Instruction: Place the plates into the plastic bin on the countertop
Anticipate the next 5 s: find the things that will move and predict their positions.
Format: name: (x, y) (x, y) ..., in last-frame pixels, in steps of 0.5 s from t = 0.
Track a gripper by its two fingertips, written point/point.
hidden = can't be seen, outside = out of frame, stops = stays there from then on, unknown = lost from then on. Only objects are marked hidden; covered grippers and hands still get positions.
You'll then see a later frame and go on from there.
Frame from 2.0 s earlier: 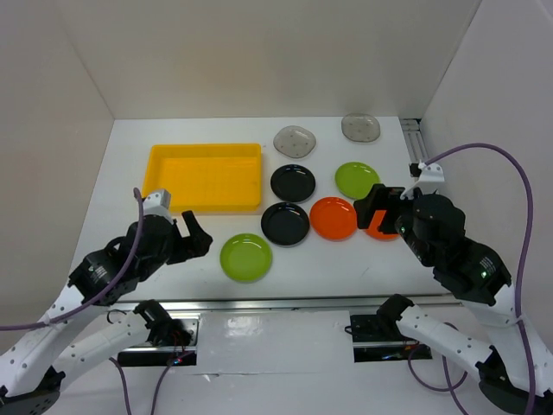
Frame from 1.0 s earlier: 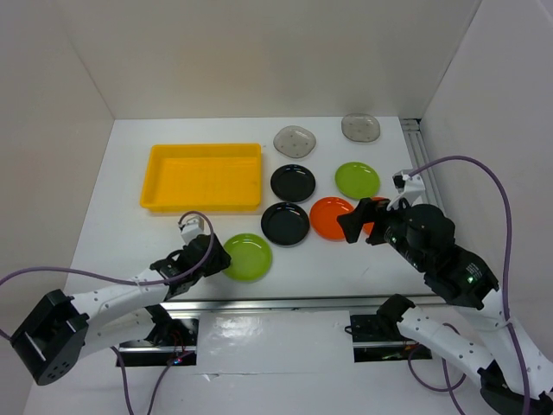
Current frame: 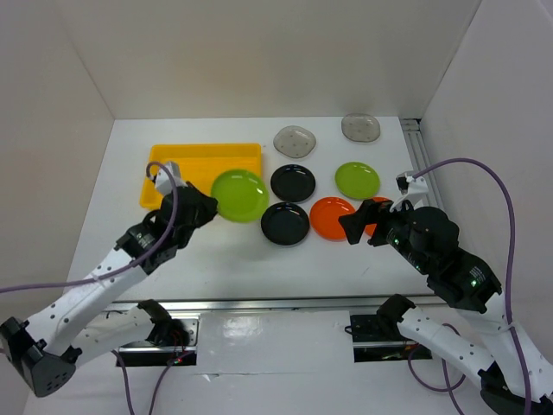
green plate: (239, 195) (217, 166) (223, 173) (222, 174) (222, 174) (222, 174) (222, 174) (222, 174) (222, 174) hidden hidden
black plate: (285, 223) (285, 223) (285, 223) (285, 223) (286, 223) (287, 223) (284, 221) (240, 164) (226, 169) (222, 173) (222, 173)
robot's left gripper: (212, 200)/(214, 199) (195, 168)/(197, 166) (196, 169)/(208, 160) (234, 196)/(256, 187) (251, 235)/(273, 228) (263, 228)/(271, 224) (259, 231)/(260, 231) (222, 165)/(222, 164) (205, 172)/(205, 172) (192, 180)/(209, 163) (240, 194)/(263, 183)
robot's right gripper: (338, 215)/(368, 211) (332, 222)/(361, 217) (327, 224)/(355, 219) (327, 221)/(355, 217) (323, 223)/(350, 217) (324, 223)/(351, 217) (325, 223)/(351, 217) (324, 221)/(351, 216) (316, 214)/(344, 211) (315, 215)/(342, 211) (331, 197)/(361, 195)

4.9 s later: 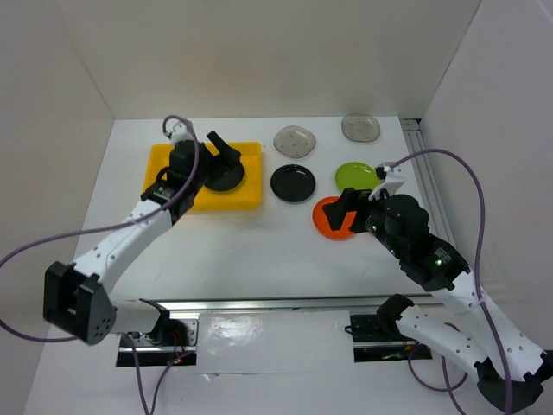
orange plate: (335, 217) (335, 217) (335, 216) (336, 219) (320, 206) (247, 162) (221, 160) (221, 170) stops
robot's left gripper: (215, 168)/(238, 153) (281, 234)/(304, 229) (307, 219)/(322, 215) (312, 220)/(314, 219) (296, 222)/(299, 221) (230, 166)/(232, 164) (196, 167)/(197, 165) (194, 177)/(208, 160) (299, 208)/(321, 204) (345, 224)/(367, 222) (356, 215)/(370, 213)
robot's right gripper: (324, 204)/(353, 202) (339, 200)/(369, 199) (341, 205)/(372, 203) (340, 206)/(371, 204) (342, 207)/(373, 205) (336, 215)/(366, 212) (333, 215)/(362, 211) (331, 214)/(360, 210) (366, 188)/(399, 196) (393, 191)/(425, 202) (389, 198)/(420, 206)

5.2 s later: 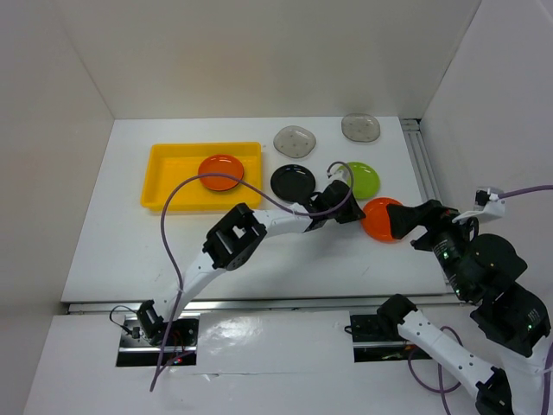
orange plate: (384, 219) (348, 194) (269, 149) (220, 157) (221, 168) (221, 171) (221, 171) (221, 171) (221, 171) (221, 171) hidden
green plate: (357, 180) (357, 180) (357, 180) (357, 180) (357, 180) (357, 180) (355, 184) (336, 196) (305, 210) (291, 200) (248, 177)
robot's left gripper: (361, 215)/(362, 215) (341, 216)/(342, 216) (217, 144)/(218, 143) (195, 172)/(196, 171) (189, 180)/(209, 161) (197, 185)/(221, 168) (214, 210)/(240, 199) (258, 204)/(282, 199) (271, 196)/(291, 193) (280, 196)/(281, 196) (207, 163)/(208, 163)
robot's right gripper: (387, 201)/(418, 208) (386, 202)/(416, 210) (321, 213)/(350, 216) (320, 203)/(348, 208) (354, 207)/(374, 223) (364, 192)/(379, 207) (372, 188)/(372, 188) (356, 186)/(356, 186) (327, 208)/(327, 208) (325, 206)/(325, 206) (319, 205)/(337, 215)

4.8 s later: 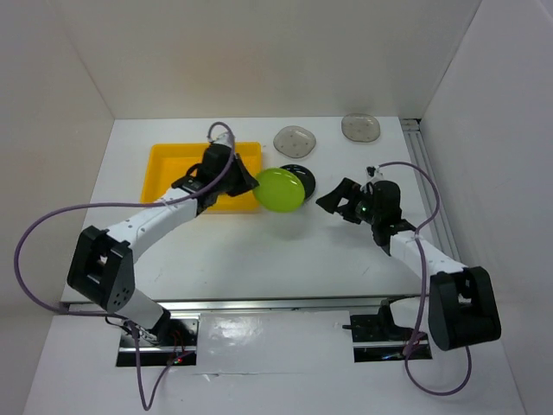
green plate: (279, 189) (207, 160) (216, 172) (221, 170) stops
black plate: (293, 183) (293, 183) (293, 183) (290, 183) (303, 191) (312, 190) (313, 193) (308, 194) (241, 164) (222, 167) (222, 169)
robot's left gripper: (255, 182)/(255, 182) (183, 163)/(184, 163) (188, 178)/(201, 165) (188, 188)/(208, 170) (233, 189)/(259, 178) (271, 204)/(291, 201) (275, 200)/(298, 196) (289, 193)/(292, 192) (220, 168)/(222, 166) (202, 177)/(208, 171) (195, 190)/(215, 171)
robot's right gripper: (318, 200)/(336, 208) (311, 191)/(328, 201) (306, 174)/(320, 181) (310, 181)/(311, 181) (323, 197)/(324, 197) (336, 182)/(337, 182) (339, 190)/(339, 190) (332, 191)/(332, 192) (327, 190)/(345, 200) (323, 180)/(341, 191) (303, 145)/(315, 152)

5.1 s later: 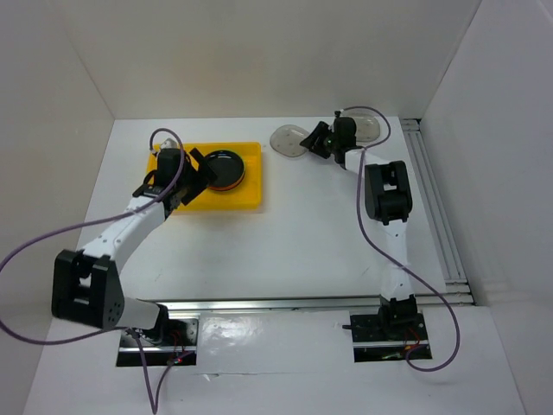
clear plate: (290, 141) (290, 142) (300, 167) (302, 185) (294, 186) (233, 162) (221, 162) (225, 165) stops
robot's left gripper: (198, 191)/(218, 173) (204, 204)/(227, 189) (221, 205)/(245, 194) (259, 190)/(281, 184) (283, 190)/(284, 190) (205, 160)/(206, 159) (208, 177)/(219, 164) (196, 186)/(213, 166) (211, 213)/(235, 199) (203, 223)/(228, 209) (197, 228)/(220, 213)
robot's right gripper: (301, 145)/(310, 150) (308, 152)/(308, 152) (324, 173)/(324, 173) (324, 184)/(324, 184) (315, 188)/(333, 195) (325, 193)/(345, 202) (326, 194)/(346, 203) (336, 188)/(355, 201) (357, 144)/(369, 162) (365, 137)/(370, 145) (368, 139)/(370, 142)

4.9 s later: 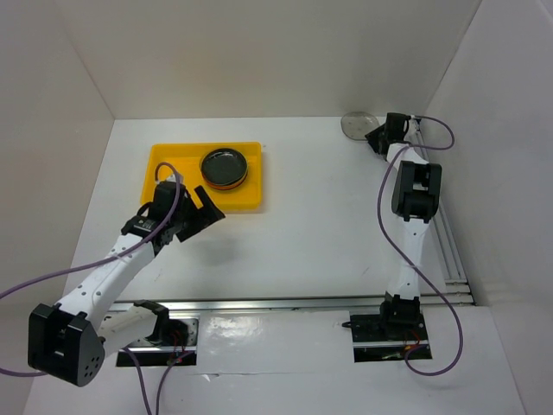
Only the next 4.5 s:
clear plate: (360, 126) (355, 135) (323, 160) (294, 184) (275, 186) (237, 166) (219, 156) (221, 160) (224, 164) (224, 164)
robot's left gripper: (199, 229)/(222, 214) (203, 223)/(226, 211) (249, 176)/(271, 173) (258, 189)/(277, 188) (267, 187)/(268, 186) (207, 165)/(207, 165) (199, 169)/(199, 168) (197, 175)/(207, 157) (192, 168)/(209, 145) (176, 225)/(201, 212)
robot's right gripper: (367, 137)/(370, 143) (368, 146)/(368, 146) (324, 186)/(324, 186) (314, 180)/(314, 180) (308, 188)/(310, 188) (316, 205)/(337, 211) (315, 208)/(335, 214) (312, 211)/(332, 216) (311, 208)/(333, 211) (322, 183)/(351, 181)

